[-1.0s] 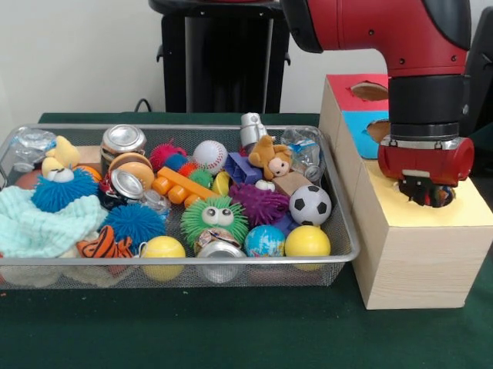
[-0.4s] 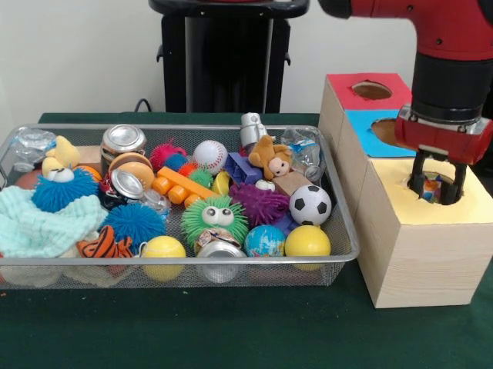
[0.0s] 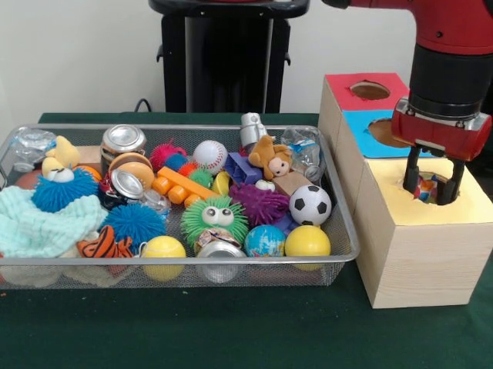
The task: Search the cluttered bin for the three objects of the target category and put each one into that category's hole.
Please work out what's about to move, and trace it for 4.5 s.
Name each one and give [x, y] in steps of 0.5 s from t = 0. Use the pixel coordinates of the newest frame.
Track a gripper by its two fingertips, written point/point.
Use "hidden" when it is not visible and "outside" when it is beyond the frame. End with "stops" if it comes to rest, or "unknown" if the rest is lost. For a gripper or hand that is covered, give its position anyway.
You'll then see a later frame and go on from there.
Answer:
wooden sorting box with three coloured holes: [404, 191] [403, 190] [402, 183] [405, 173] [402, 172] [402, 175] [403, 187] [403, 192] stops
colourful snack wrapper: [427, 189] [426, 187] [422, 174] [428, 153] [427, 152] [427, 158] [427, 182] [430, 193] [433, 193] [434, 193]
gripper: [437, 202]/[410, 193] [437, 202]/[409, 193] [432, 185]/[404, 176] [408, 154]/[408, 154] [406, 154]/[406, 154] [406, 155]/[406, 155] [414, 186]/[414, 186] [423, 220]/[423, 220] [434, 211]/[434, 211] [457, 179]/[457, 179]

